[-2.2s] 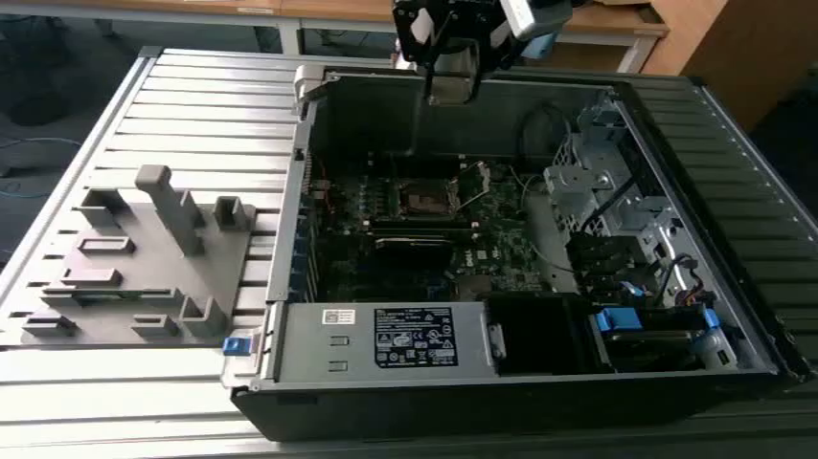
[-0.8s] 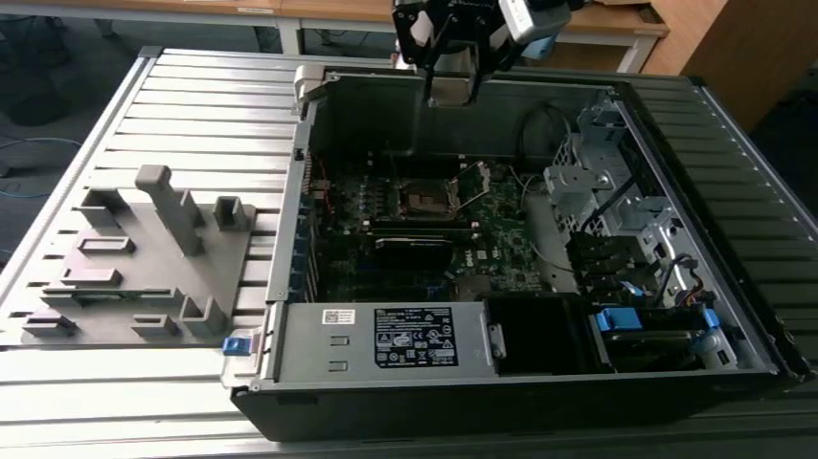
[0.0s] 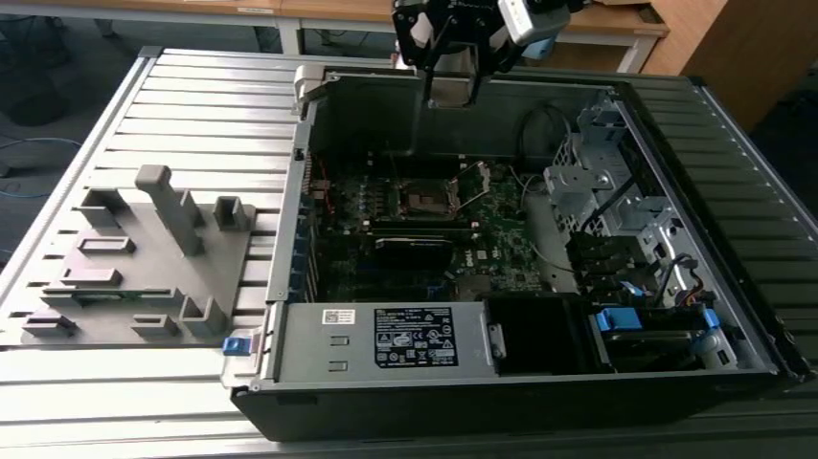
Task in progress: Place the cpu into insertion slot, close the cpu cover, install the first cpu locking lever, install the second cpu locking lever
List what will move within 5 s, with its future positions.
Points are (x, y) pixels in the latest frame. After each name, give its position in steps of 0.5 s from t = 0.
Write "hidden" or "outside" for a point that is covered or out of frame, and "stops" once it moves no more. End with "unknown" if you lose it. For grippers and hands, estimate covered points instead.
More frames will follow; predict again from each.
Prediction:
square silver cpu: (449, 93) (449, 94) (449, 95) (449, 96) (449, 97) (449, 98) (449, 100) (448, 103) (447, 107) stops

